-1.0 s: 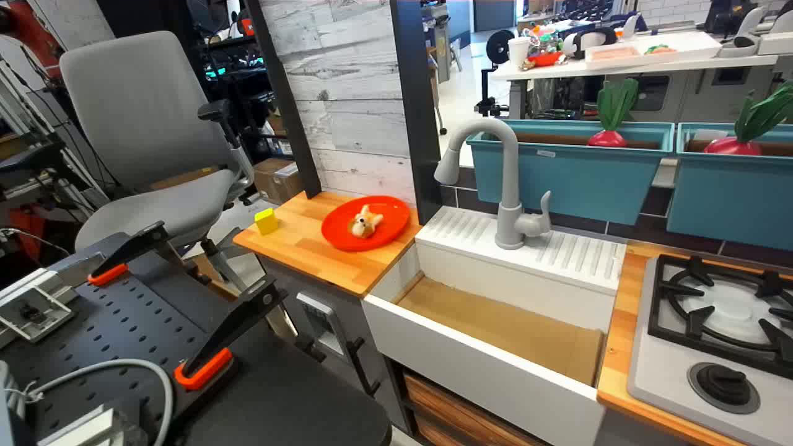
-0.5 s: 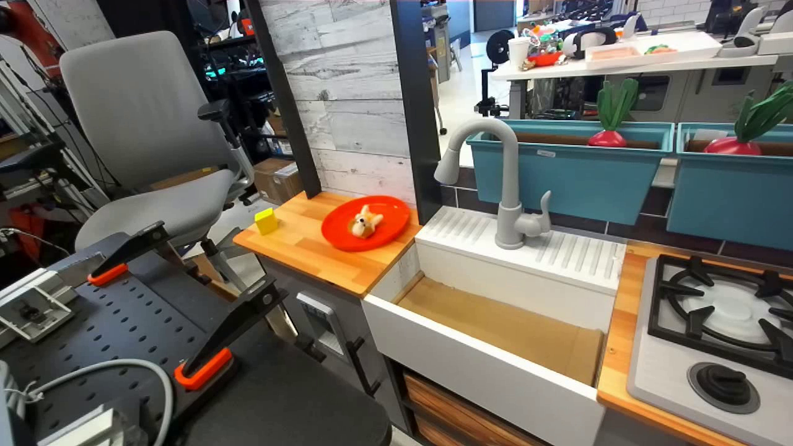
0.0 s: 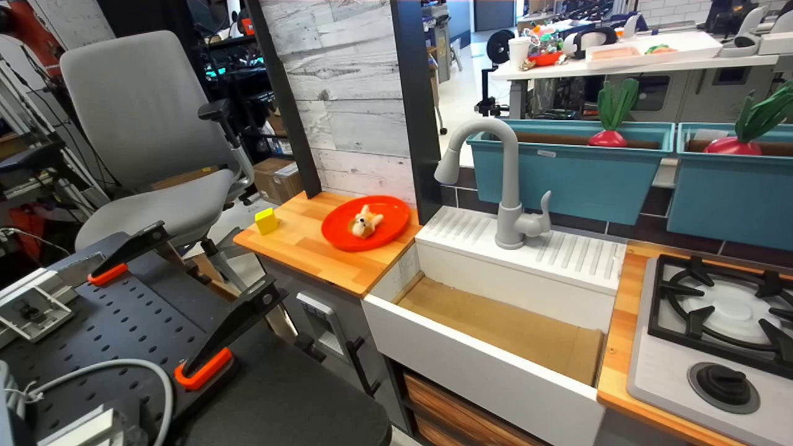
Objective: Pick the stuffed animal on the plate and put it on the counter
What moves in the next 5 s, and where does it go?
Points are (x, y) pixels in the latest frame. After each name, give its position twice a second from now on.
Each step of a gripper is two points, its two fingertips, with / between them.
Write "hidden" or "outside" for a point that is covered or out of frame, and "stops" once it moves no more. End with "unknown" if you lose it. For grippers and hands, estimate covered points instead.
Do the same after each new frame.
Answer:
small tan stuffed animal: (365, 223) (365, 223) (365, 223) (365, 223) (365, 223) (365, 223) (365, 223) (352, 216) (321, 190) (303, 186) (300, 201)
black robot gripper: outside outside (271, 71)/(258, 59) (329, 164)/(314, 145) (355, 201)/(340, 181) (372, 225)/(358, 205) (369, 229)/(362, 218) (352, 222)/(348, 213) (324, 194)/(319, 186) (307, 190)/(302, 183) (304, 206)/(298, 197)

